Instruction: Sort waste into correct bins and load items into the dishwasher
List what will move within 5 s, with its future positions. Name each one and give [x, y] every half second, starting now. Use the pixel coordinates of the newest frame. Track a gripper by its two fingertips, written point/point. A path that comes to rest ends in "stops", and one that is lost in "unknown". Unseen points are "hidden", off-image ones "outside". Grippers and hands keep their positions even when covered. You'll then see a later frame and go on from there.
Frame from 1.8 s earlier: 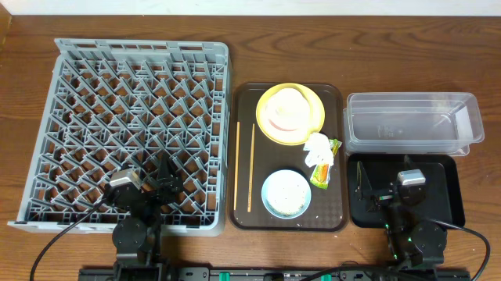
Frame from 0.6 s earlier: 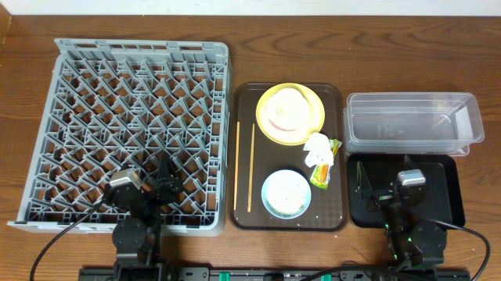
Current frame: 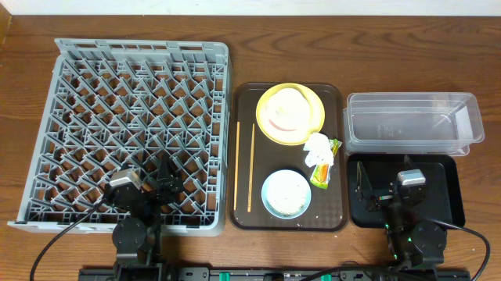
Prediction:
robot's left gripper: [124, 164]/[162, 154] [124, 164]/[162, 154] [124, 164]/[162, 154] [123, 163]/[161, 154] [127, 169]/[170, 166] [132, 146]/[181, 145] [184, 127]/[193, 125] [231, 157]/[233, 157] [253, 154]/[264, 157] [249, 152]/[256, 153] [250, 153]/[253, 154]

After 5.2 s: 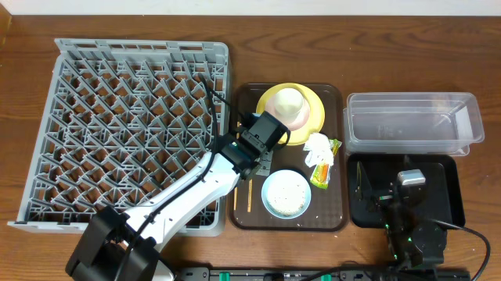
wooden chopstick: [251, 167] [251, 167] [251, 167] [251, 167] [251, 167] [250, 167] [252, 167] [255, 167] [245, 168] hidden [207, 148]
robot's left gripper: [251, 153]/[253, 153] [246, 155]/[253, 156] [247, 159]/[251, 160] [248, 157]/[254, 158] [248, 159]/[254, 159] [246, 158]/[255, 159] [251, 159]/[253, 159] [253, 158]/[258, 159] [243, 162]/[244, 163] [226, 135]/[228, 135] [205, 132]/[207, 132]

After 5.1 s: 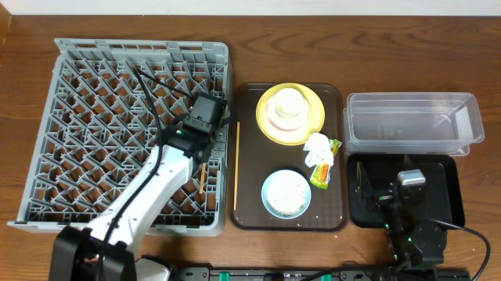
robot's left gripper: [205, 134]/[206, 134] [210, 134]/[212, 134] [209, 134]/[211, 134] [208, 136]/[210, 137] [207, 136]/[209, 136] [203, 135]/[210, 136] [197, 125]/[226, 127] [238, 134]/[255, 139] [245, 144]/[246, 144] [240, 146]/[242, 146] [239, 155]/[241, 155]

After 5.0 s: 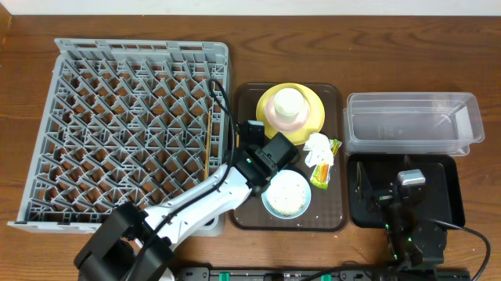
wooden chopstick: [236, 165] [236, 165] [236, 165] [236, 165] [236, 165] [244, 165] [251, 165] stops
robot's left gripper: [240, 153]/[241, 153] [237, 165]/[239, 165] [238, 166]/[239, 166] [237, 167]/[239, 167] [236, 170]/[241, 170] [239, 166]/[245, 166] [249, 166]/[257, 167] [252, 162]/[262, 163] [251, 155]/[260, 155] stops

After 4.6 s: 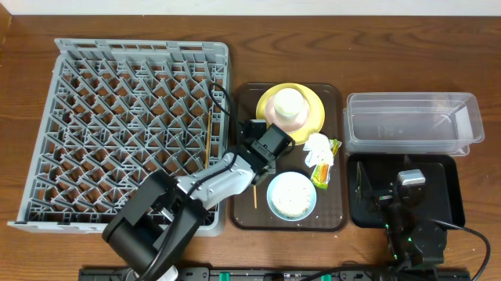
wooden chopstick: [254, 164] [254, 164] [254, 164] [254, 164] [256, 162] [245, 161] [221, 158] [212, 156] [211, 158] [215, 164] [216, 166]
robot's left gripper: [250, 155]/[259, 155] [251, 154]/[260, 154] [252, 154]/[258, 154] [252, 154]/[258, 154] [255, 151]/[257, 151] [244, 161]/[246, 161] [217, 138]/[219, 138] [203, 140]/[205, 140] [205, 140]/[212, 141] [202, 141]/[215, 141] [177, 141]/[211, 139]

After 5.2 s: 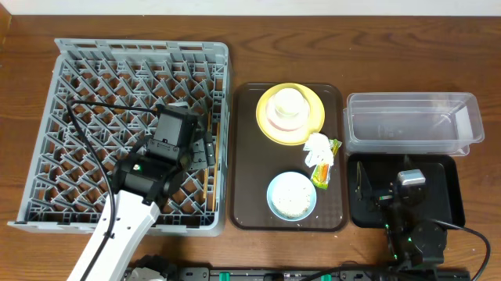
light blue bowl with rice: [291, 196] [291, 196] [291, 196] [291, 196] [291, 196] [293, 194] [295, 190] [298, 188] [302, 190] [305, 192] [308, 193]
robot's right gripper: [360, 162]/[402, 157] [352, 163]/[388, 154] [347, 169]/[379, 164] [343, 161]/[355, 164] [270, 213]/[283, 207] [271, 227]/[278, 221] [276, 213]/[280, 210] [275, 204]/[285, 197] [281, 211]/[286, 208] [287, 212]/[287, 212] [291, 197]/[291, 197]

